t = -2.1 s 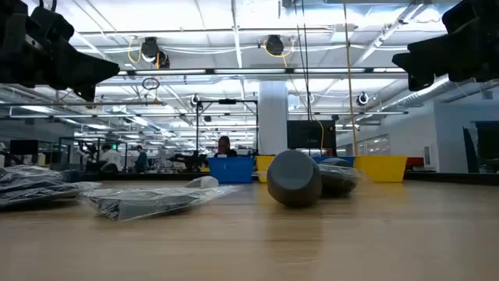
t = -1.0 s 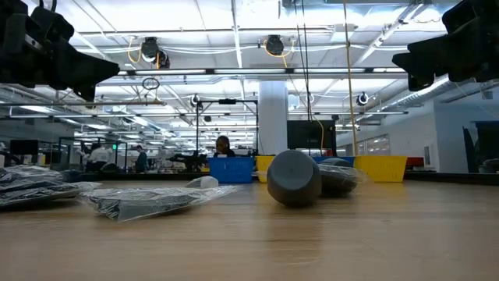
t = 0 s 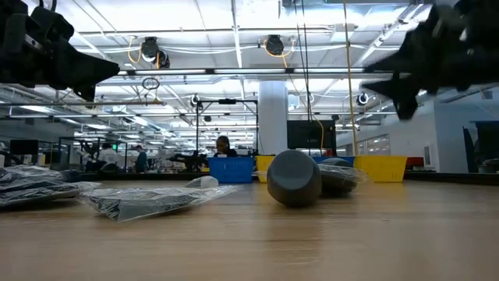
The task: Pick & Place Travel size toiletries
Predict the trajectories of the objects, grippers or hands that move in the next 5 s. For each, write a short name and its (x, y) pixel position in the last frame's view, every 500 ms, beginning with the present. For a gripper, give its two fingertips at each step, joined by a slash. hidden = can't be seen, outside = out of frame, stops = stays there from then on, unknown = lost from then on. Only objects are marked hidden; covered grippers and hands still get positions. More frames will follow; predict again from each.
small dark gray container: (334, 169) (334, 169) (334, 169) (334, 169) (334, 169) (335, 170) (272, 121) (282, 144) hidden hidden hidden
robot's right gripper: (362, 75)/(359, 89) (310, 74)/(309, 87) (299, 79)/(308, 89) (303, 135)/(320, 143) (314, 176)/(333, 174) (317, 173)/(328, 172) (263, 119)/(277, 122) (269, 142)/(283, 144) (271, 155)/(286, 157) (269, 156)/(285, 158) (260, 134)/(274, 136)

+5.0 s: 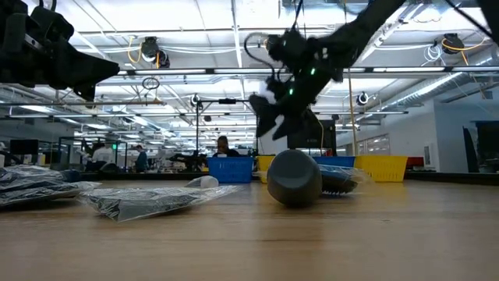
round brush in plastic wrap: (334, 180) (334, 180) (334, 180) (334, 180) (334, 180) (332, 180) (325, 181) (311, 182) (306, 182) (301, 181) (292, 173)
robot's left gripper: (120, 69)/(119, 67) (120, 69)/(119, 67) (121, 69)/(119, 68) (121, 69)/(119, 68) (121, 69)/(119, 67) (121, 69)/(119, 68) (121, 69)/(119, 68) (121, 69)/(119, 68) (121, 61)/(119, 60) (129, 84)/(128, 83) (152, 100)/(151, 99)
robot's right gripper: (260, 134)/(274, 136) (279, 157)/(281, 157) (281, 156)/(281, 156) (277, 142)/(277, 142) (354, 151)/(352, 151) (369, 170)/(343, 149) (331, 186)/(319, 163) (331, 187)/(320, 170) (353, 193)/(329, 173) (338, 192)/(329, 185) (292, 138)/(292, 138)

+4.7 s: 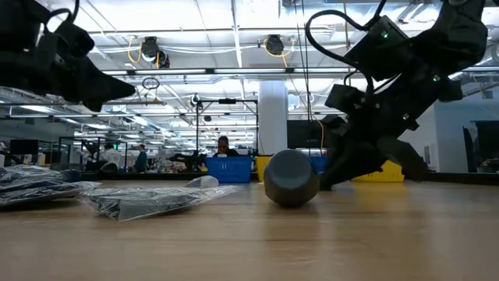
round brush in plastic wrap: (298, 180) (288, 167) (278, 155) (267, 143) (251, 133) (236, 124) (229, 134) (227, 157) hidden hidden hidden
robot's left gripper: (137, 92)/(137, 91) (169, 101)/(168, 100) (242, 113)/(239, 119) (259, 134)/(258, 139) (242, 135)/(242, 136) (225, 107)/(225, 107) (232, 141)/(234, 140) (226, 152)/(231, 150) (217, 152)/(226, 149) (211, 138)/(217, 135) (191, 138)/(194, 134)
robot's right gripper: (322, 179)/(321, 178) (283, 120)/(283, 120) (280, 114)/(280, 114) (281, 116)/(281, 116) (281, 83)/(281, 90) (281, 117)/(289, 118) (279, 125)/(287, 125) (279, 126)/(287, 126) (279, 125)/(287, 126) (277, 128)/(283, 130) (264, 141)/(268, 148)

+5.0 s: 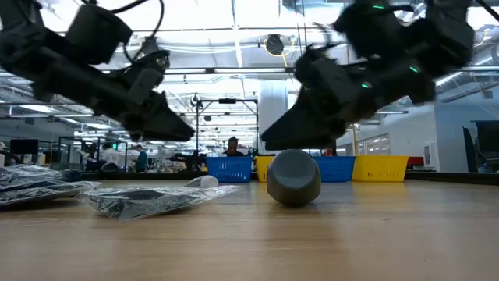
small white tube: (202, 185) (202, 185) (201, 184) (228, 148) (291, 116) (324, 146) hidden hidden hidden hidden hidden
robot's left gripper: (191, 138)/(194, 134) (169, 171)/(175, 170) (166, 178)/(172, 177) (166, 178)/(172, 177) (166, 177)/(172, 176) (166, 177)/(172, 176) (166, 178)/(172, 177) (166, 177)/(172, 176) (166, 176)/(172, 175) (169, 173)/(175, 171) (170, 172)/(176, 170)
robot's right gripper: (264, 141)/(268, 148) (208, 159)/(227, 165) (209, 190)/(224, 189) (242, 148)/(246, 147) (308, 121)/(312, 120) (323, 161)/(328, 161) (318, 166)/(326, 165) (300, 126)/(312, 125) (263, 70)/(270, 83) (278, 61)/(292, 106) (310, 85)/(308, 127)

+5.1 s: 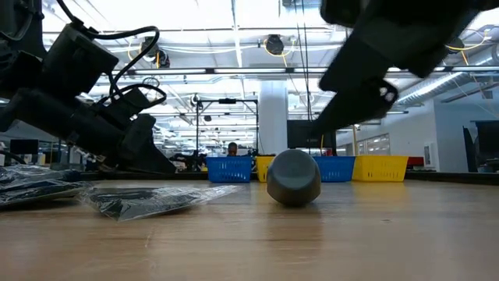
dark blue tube: (67, 180) (67, 180) (67, 180) (75, 179) (148, 124) (225, 89) (263, 75) (291, 85) (319, 100) (348, 116) (370, 138)
robot's left gripper: (170, 173)/(176, 171) (118, 155)/(120, 152) (48, 183)/(57, 181) (68, 189)/(77, 186) (164, 123)/(165, 119) (235, 83)/(235, 79) (280, 61)/(280, 56) (280, 70)/(279, 56) (221, 112)/(229, 106) (173, 147)/(184, 145) (170, 146)/(180, 145)
robot's right gripper: (321, 79)/(316, 122) (318, 136)/(323, 146) (294, 109)/(304, 127) (296, 117)/(308, 130) (300, 128)/(308, 136) (264, 95)/(272, 115) (249, 78)/(255, 100) (251, 86)/(254, 98) (285, 118)/(291, 123) (343, 128)/(351, 129) (364, 143)/(372, 142)

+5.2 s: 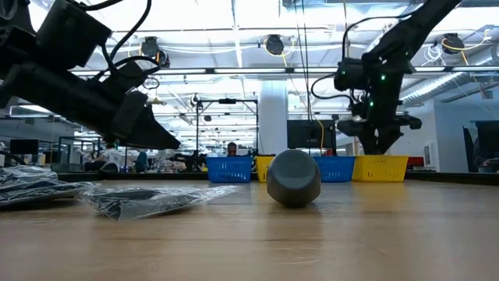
dark oval item in plastic bag: (33, 188) (33, 188) (33, 188) (33, 188) (33, 188) (33, 188) (33, 188) (35, 189) (36, 189) (121, 165) (186, 145)
robot's left gripper: (170, 146)/(180, 144) (170, 146)/(179, 144) (169, 146)/(179, 144) (169, 146)/(179, 144) (170, 146)/(180, 143) (186, 148)/(186, 147) (126, 143)/(111, 143) (50, 163)/(9, 160) (44, 183)/(28, 183) (132, 152)/(132, 152) (206, 100)/(206, 99)
robot's right gripper: (368, 153)/(376, 152) (366, 166)/(375, 165) (359, 164)/(374, 163) (326, 109)/(336, 112) (322, 79)/(320, 90) (276, 106)/(275, 117) (229, 135)/(233, 149) (229, 139)/(235, 153) (229, 140)/(235, 153) (228, 140)/(236, 153) (205, 129)/(222, 142)

